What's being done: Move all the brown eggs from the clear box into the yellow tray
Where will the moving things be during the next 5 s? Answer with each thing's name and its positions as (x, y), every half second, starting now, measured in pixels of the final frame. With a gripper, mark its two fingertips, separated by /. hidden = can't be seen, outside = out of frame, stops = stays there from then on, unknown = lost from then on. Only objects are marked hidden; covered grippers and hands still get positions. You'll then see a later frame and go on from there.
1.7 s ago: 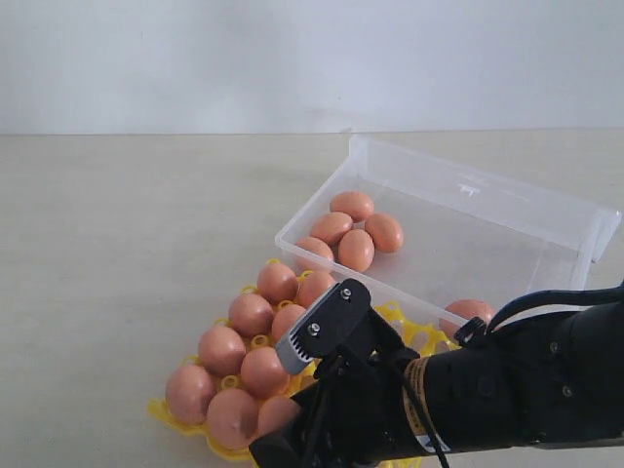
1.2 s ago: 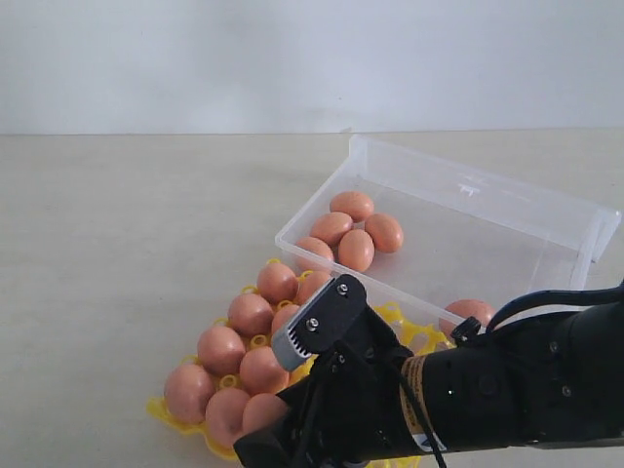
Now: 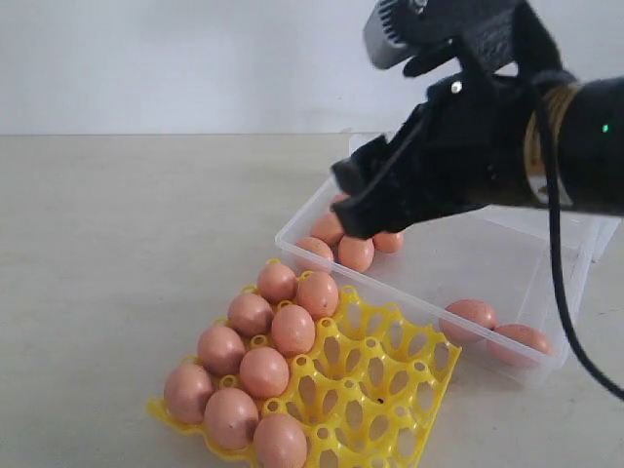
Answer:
robot's right gripper: (345, 169)/(411, 129) (495, 214)/(547, 170) (474, 259)/(479, 207) (461, 276)/(454, 223) (465, 295)/(463, 248) (465, 322)/(459, 276) (464, 339)/(459, 294) (458, 333)/(460, 304) (455, 332)/(462, 303) (430, 200)/(449, 171) outside

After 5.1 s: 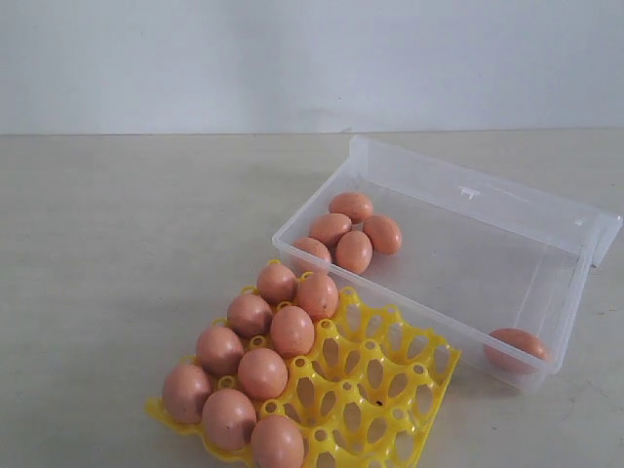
brown egg: hidden hidden hidden hidden hidden hidden (293, 244) (287, 325) (306, 343) (311, 366) (309, 383)
robot's right gripper: outside outside outside outside outside (136, 64)/(192, 54) (244, 269)/(283, 260) (256, 345)/(292, 327) (277, 363)/(313, 343) (278, 386)/(312, 364) (272, 390)/(317, 362)

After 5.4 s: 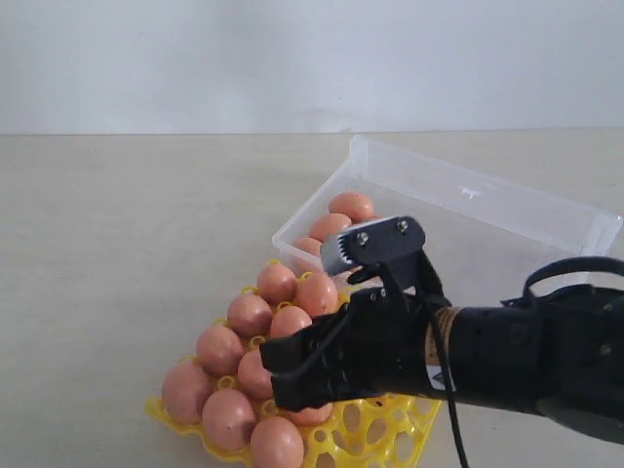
robot's right gripper: (264, 357)/(311, 332) (304, 65)/(308, 62) (455, 67)/(456, 66) (489, 218)/(494, 211) (532, 302)/(547, 262) (519, 327)/(532, 289) (503, 335)/(508, 297) (506, 353)/(511, 315) (512, 370)/(514, 331) (500, 354)/(505, 321) (421, 144)/(444, 112)

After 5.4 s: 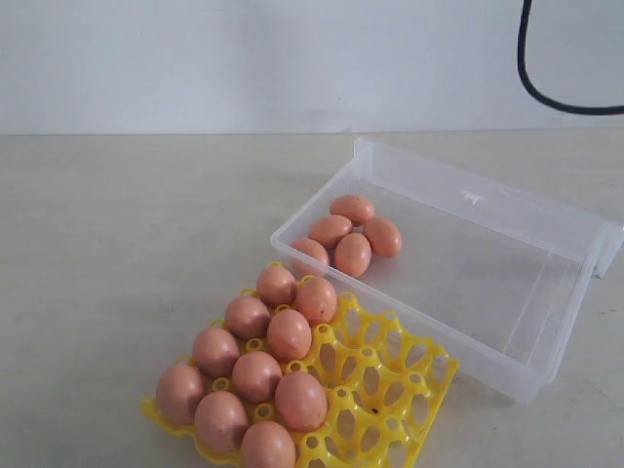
brown egg: hidden hidden hidden hidden (307, 291) (321, 332) (332, 334) (336, 331) (334, 346) (332, 361) (332, 361)
robot's right gripper: outside outside outside (283, 48)/(300, 72) (272, 295)/(295, 282) (290, 343)/(313, 329) (303, 343)/(328, 330) (307, 339)/(333, 327) (303, 340)/(337, 324) (303, 328)/(323, 320) (310, 195)/(311, 195)

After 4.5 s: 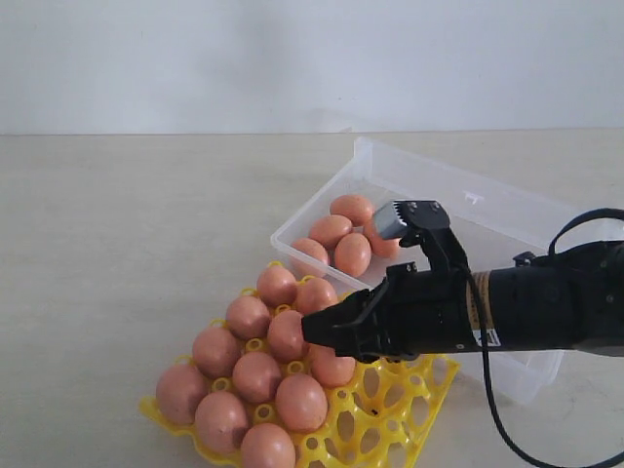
robot's right gripper: (303, 328)/(323, 320) (310, 195)/(311, 195) outside outside (517, 82)/(518, 82) (464, 271)/(464, 271) (427, 163)/(427, 163) outside outside outside (370, 137)/(370, 137)

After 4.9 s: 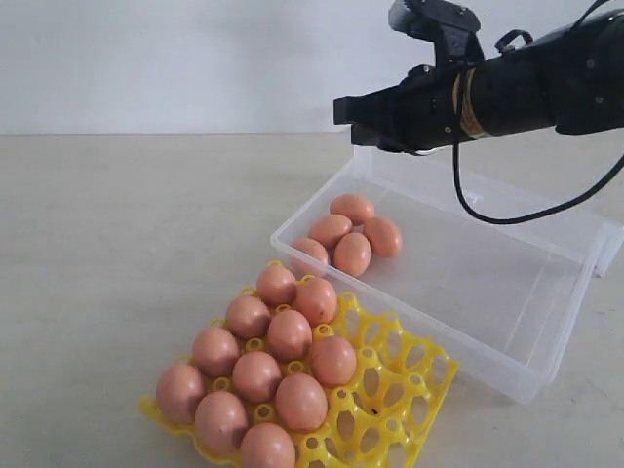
brown egg: (382, 237) (382, 237) (382, 237) (382, 237) (382, 237) (387, 236) (395, 234) (398, 228) (398, 225) (411, 170) (438, 46)
brown egg: (352, 255) (352, 255) (352, 255) (352, 255) (352, 255) (355, 256) (369, 257) (383, 259) (381, 259) (370, 257) (369, 257)
robot's right gripper: (346, 137)/(346, 137) (440, 152)/(440, 152) (487, 250)/(487, 250) (407, 222)/(430, 215) (381, 193)/(428, 185) (372, 238)/(413, 232) (374, 235)/(402, 231) (373, 228)/(401, 223) (373, 224)/(401, 220) (373, 181)/(405, 183) outside/(454, 2)

